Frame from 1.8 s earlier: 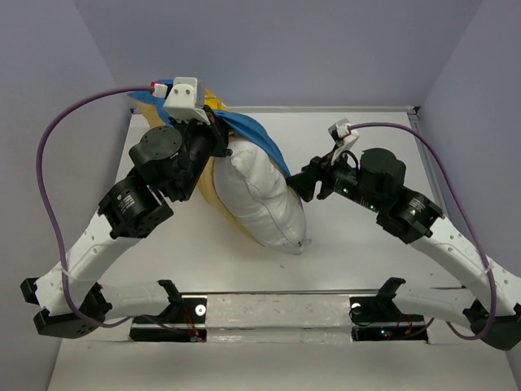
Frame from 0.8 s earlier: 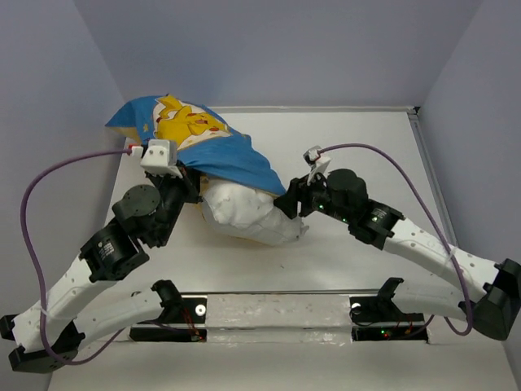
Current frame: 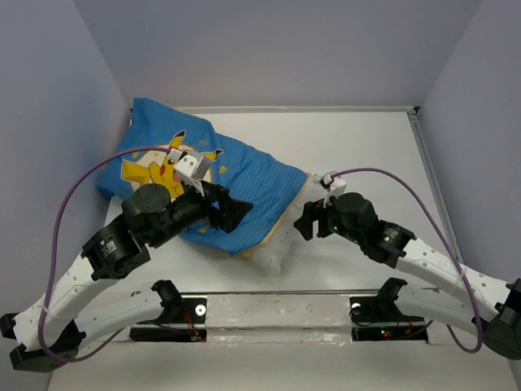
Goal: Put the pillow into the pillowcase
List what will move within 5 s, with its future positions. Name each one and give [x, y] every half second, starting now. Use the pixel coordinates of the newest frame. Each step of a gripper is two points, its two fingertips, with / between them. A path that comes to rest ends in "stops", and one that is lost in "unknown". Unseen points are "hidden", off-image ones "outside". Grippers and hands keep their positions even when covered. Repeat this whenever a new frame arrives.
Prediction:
white pillow: [218, 189] [208, 190] [207, 190] [207, 190] [207, 191] [207, 192] [207, 193] [208, 193] [263, 183] [275, 180] [270, 168]
blue and yellow Pikachu pillowcase: [202, 178] [199, 187] [199, 187] [198, 187] [196, 187] [194, 187] [193, 187] [195, 187] [259, 180] [267, 174] [269, 155]
robot's left gripper: [232, 190]/[255, 204] [282, 194]/[302, 211] [282, 183]/[292, 192] [297, 181]/[297, 181] [280, 162]/[280, 162] [279, 169]/[279, 169] [287, 178]/[287, 178] [279, 175]/[296, 186] [258, 213]/[280, 223] [224, 176]/[248, 173] [234, 124]/[259, 122]
robot's right gripper: [294, 222]/[312, 214] [332, 201]/[332, 201] [313, 200]/[326, 202] [294, 202]/[296, 202] [275, 214]/[285, 211] [295, 201]/[313, 192] [284, 180]/[298, 172] [304, 160]/[304, 160] [370, 154]/[370, 154] [342, 169]/[342, 169] [318, 177]/[318, 177]

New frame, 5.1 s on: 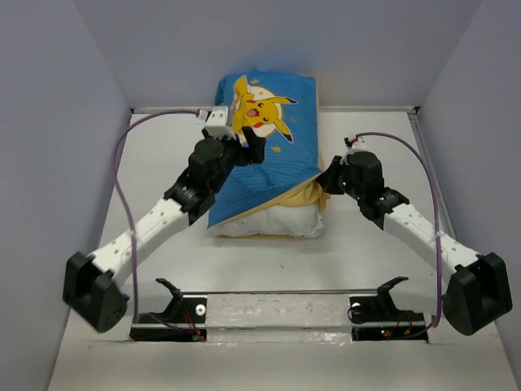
white pillow: [269, 165] [284, 166] [288, 166] [288, 166] [288, 166] [285, 164] [278, 154] [278, 164] [290, 132] [296, 146] [298, 182]
blue and yellow Pikachu pillowcase: [269, 151] [279, 151] [281, 151] [281, 151] [281, 151] [279, 148] [275, 144] [273, 171] [286, 138] [295, 144] [299, 173]
robot's left gripper: [237, 138]/[261, 138] [223, 221]/[225, 221] [238, 250]/[251, 251] [249, 251]/[263, 253] [247, 239]/[260, 237] [249, 223]/[249, 223] [204, 136]/[204, 136] [173, 59]/[173, 59] [174, 16]/[174, 16] [193, 23]/[193, 23] [169, 42]/[169, 42]
robot's right gripper: [319, 177]/[319, 177] [343, 162]/[343, 162] [346, 153]/[346, 153] [343, 153]/[343, 153] [340, 154]/[340, 154] [338, 157]/[338, 157] [371, 110]/[371, 110] [399, 50]/[399, 50] [431, 30]/[431, 30] [421, 10]/[421, 10] [461, 3]/[461, 3]

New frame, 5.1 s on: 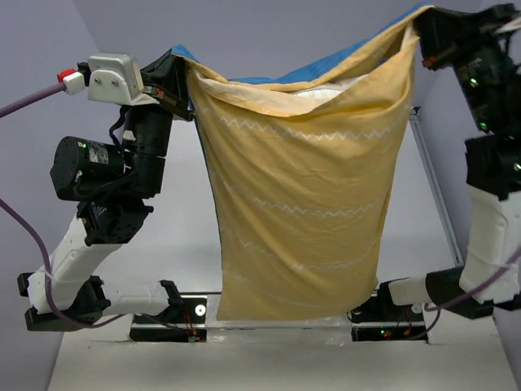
white pillow: [299, 189] [238, 140] [244, 148] [219, 183] [228, 195] [260, 192] [266, 194] [265, 192] [262, 188] [268, 191] [270, 191]
blue and yellow Pikachu pillowcase: [300, 179] [239, 137] [243, 147] [228, 179] [230, 194] [262, 191] [268, 193] [267, 192] [264, 188] [269, 191] [270, 191]
robot's left gripper: [176, 47]/[176, 47] [144, 23]/[144, 23] [277, 150]/[277, 150] [331, 229]/[331, 229] [291, 226]/[306, 238] [350, 243]/[367, 262] [182, 147]/[208, 138] [169, 158]/[188, 146] [187, 137]/[187, 137] [166, 132]/[186, 118] [173, 203]/[189, 192]
robot's right gripper: [419, 1]/[419, 1] [311, 6]/[311, 6] [303, 76]/[303, 76] [308, 75]/[308, 75] [355, 149]/[355, 149] [382, 122]/[394, 128] [338, 130]/[354, 133] [336, 174]/[352, 177] [331, 186]/[351, 192] [342, 174]/[364, 182] [349, 186]/[349, 186]

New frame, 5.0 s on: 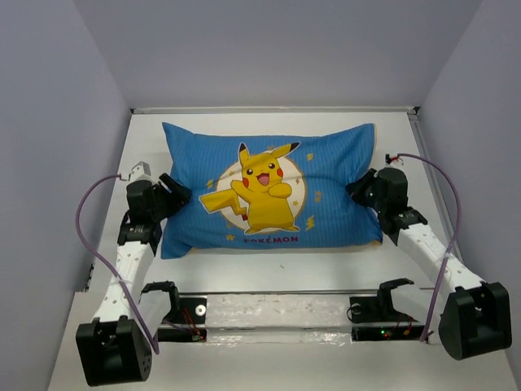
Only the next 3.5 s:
white pillow: [270, 191] [277, 179] stops
blue and yellow Pikachu pillowcase: [270, 191] [277, 179] stops
robot's left gripper: [175, 201]/[189, 191] [187, 168]/[187, 168] [153, 146]/[177, 134] [206, 142]/[226, 132] [182, 148]/[199, 133] [166, 126]/[186, 111] [200, 135]/[223, 132] [189, 155]/[215, 162]
robot's right gripper: [349, 185]/[349, 185] [361, 174]/[361, 174] [377, 148]/[395, 161] [350, 135]/[350, 135] [359, 148]/[359, 148] [374, 121]/[386, 130] [358, 117]/[358, 117] [380, 143]/[404, 134]

